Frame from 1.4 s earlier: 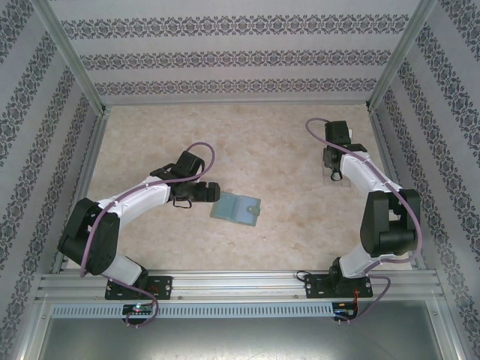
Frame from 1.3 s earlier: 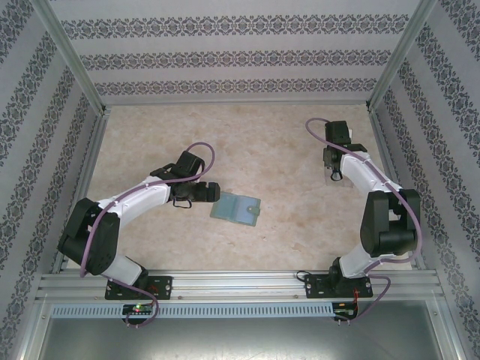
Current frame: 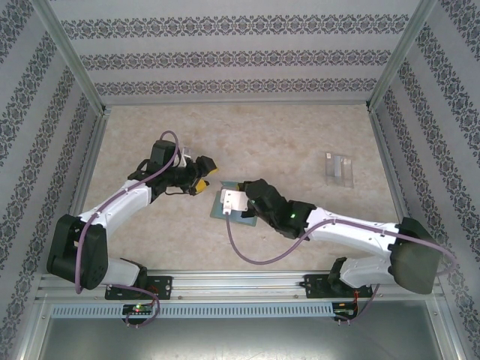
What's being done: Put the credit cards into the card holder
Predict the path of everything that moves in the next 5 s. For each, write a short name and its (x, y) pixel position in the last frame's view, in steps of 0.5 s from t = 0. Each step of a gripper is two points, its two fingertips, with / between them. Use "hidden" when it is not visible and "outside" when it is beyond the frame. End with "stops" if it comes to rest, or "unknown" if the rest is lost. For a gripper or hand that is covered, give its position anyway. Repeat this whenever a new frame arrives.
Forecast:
teal credit card: (232, 185) (221, 182) (215, 184) (204, 175) (193, 166) (186, 161) (188, 160) (192, 161) (216, 182) (237, 206) (239, 208)
robot's left gripper: (209, 182)/(218, 169) (212, 185)/(216, 177) (213, 181)/(213, 180) (194, 168)/(194, 167) (188, 163)/(188, 163) (180, 159)/(180, 159) (181, 161)/(181, 161) (181, 163)/(182, 160) (182, 174)/(197, 160) (207, 192)/(226, 186) (211, 200)/(229, 197)
robot's right gripper: (238, 188)/(238, 187) (222, 186)/(222, 185) (216, 195)/(220, 183) (225, 185)/(241, 180) (196, 160)/(196, 172) (196, 159)/(194, 171) (189, 162)/(189, 166) (190, 164)/(190, 165) (222, 182)/(222, 182) (245, 210)/(245, 210) (244, 213)/(244, 213)

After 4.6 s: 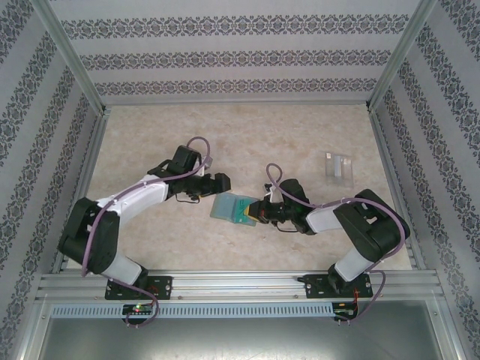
teal credit card: (241, 211) (239, 208) (238, 207) (237, 208) (235, 207) (233, 207) (230, 208) (229, 209) stops
robot's left gripper: (211, 193)/(229, 188) (210, 200)/(229, 198) (208, 205)/(224, 204) (208, 205)/(221, 204) stops
robot's right gripper: (245, 212)/(246, 212) (242, 210)/(243, 211) (242, 208)/(242, 209) (241, 208)/(242, 208) (237, 207)/(237, 208) (234, 209)/(235, 209) (229, 208)/(229, 208) (233, 207)/(236, 210) (240, 207)/(243, 210) (234, 209)/(238, 211) (238, 210)/(244, 212)

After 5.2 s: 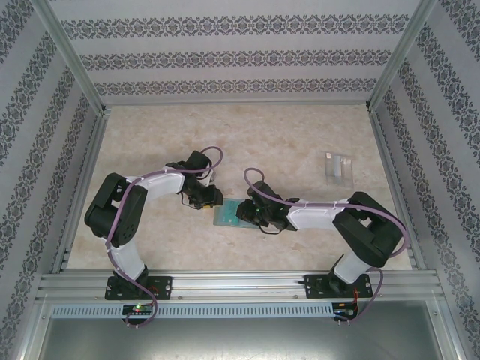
teal credit card: (231, 211) (227, 211) (226, 211) (224, 211) (223, 211) (224, 211) (225, 211) (221, 212) (218, 212) (217, 212) (214, 212)
green card holder wallet: (238, 213) (236, 212) (236, 212) (235, 212) (234, 212) (235, 212) (236, 211) (232, 212) (229, 213) (228, 214) (225, 213)
robot's left gripper: (213, 207)/(221, 205) (214, 207)/(221, 206) (215, 207)/(222, 206) (215, 207)/(223, 206) (216, 207)/(226, 204) (218, 206)/(225, 204) (220, 206)/(223, 205) (217, 205)/(218, 204) (213, 205)/(214, 205) stops
robot's right gripper: (239, 213)/(244, 215) (235, 212)/(238, 213) (232, 212)/(234, 212) (230, 211)/(233, 212) (228, 210)/(231, 211) (235, 205)/(240, 207) (250, 203)/(261, 203) (246, 212)/(257, 210) (233, 213)/(245, 209) (238, 212)/(250, 208) (252, 210)/(258, 208)

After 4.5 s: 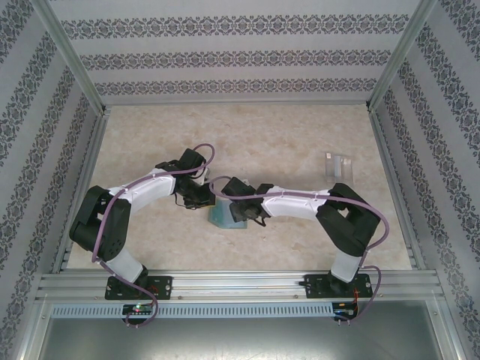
robot's left gripper: (213, 205)/(214, 205) (210, 204)/(211, 204) (210, 204)/(215, 203) (220, 201)/(230, 198) (230, 202)/(241, 200) (234, 202)/(244, 200) (243, 204)/(246, 204) (235, 198)/(239, 198) (214, 197)/(221, 195) (208, 197)/(215, 194) (209, 199)/(215, 196)
robot's right gripper: (238, 212)/(250, 208) (252, 210)/(258, 208) (244, 209)/(245, 209) (241, 210)/(241, 210) (248, 207)/(251, 207) (258, 198)/(264, 201) (269, 194)/(276, 198) (250, 211)/(259, 212) (244, 208)/(253, 199) (249, 210)/(252, 196) (247, 216)/(248, 203)

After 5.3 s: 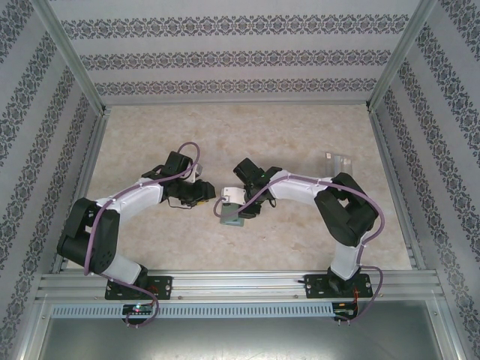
green card holder wallet: (233, 211) (238, 207) (242, 203) (245, 201) stops
robot's left gripper: (208, 199)/(215, 196) (209, 200)/(215, 197) (226, 194)/(234, 192) (239, 189)/(247, 189) (241, 190)/(249, 190) (245, 192)/(249, 191) (252, 198)/(253, 198) (252, 199)/(257, 197) (256, 200)/(257, 200) stops
robot's right gripper: (243, 213)/(243, 204) (250, 205)/(250, 203) (251, 196)/(252, 192) (251, 193)/(256, 177) (279, 169)/(299, 174) (266, 196)/(275, 202) (261, 194)/(269, 198) (271, 188)/(279, 194) (272, 188)/(280, 194) (267, 205)/(276, 211) (256, 208)/(263, 214)

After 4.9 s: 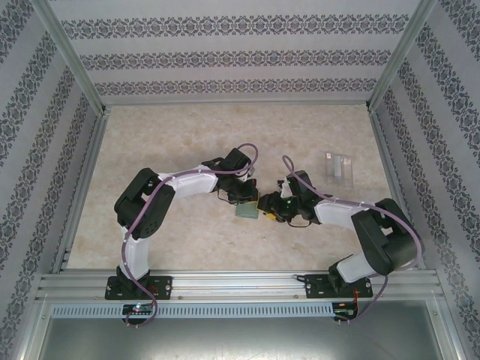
robot's left gripper: (257, 201)/(257, 201) (256, 201)/(256, 201) (251, 198)/(251, 198) (246, 199)/(246, 199) stops

